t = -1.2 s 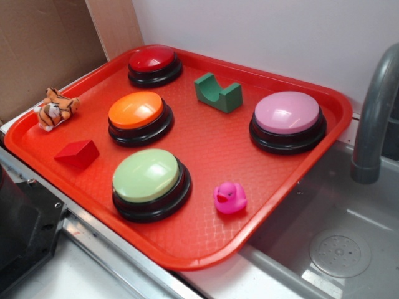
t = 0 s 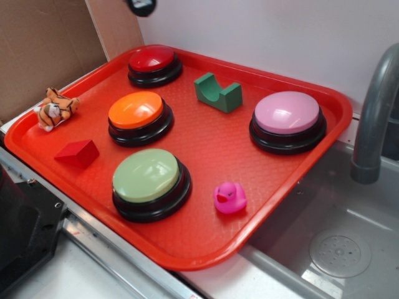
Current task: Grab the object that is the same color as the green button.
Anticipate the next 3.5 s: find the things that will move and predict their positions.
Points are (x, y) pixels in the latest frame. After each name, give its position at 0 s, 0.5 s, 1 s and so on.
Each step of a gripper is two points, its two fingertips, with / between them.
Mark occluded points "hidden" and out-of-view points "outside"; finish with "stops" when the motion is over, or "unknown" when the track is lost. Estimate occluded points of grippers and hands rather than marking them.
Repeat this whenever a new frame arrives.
green arch block: (218, 93) (218, 93) (219, 93) (224, 95) (231, 96) (234, 97) (229, 96) (219, 90)
robot's right gripper: (148, 5)/(158, 19) (195, 53)/(189, 72) (208, 80)/(201, 102) (222, 95)/(215, 118) (226, 97)/(220, 119) (224, 101)/(222, 117) (211, 107)/(219, 122) (186, 85)/(202, 96)

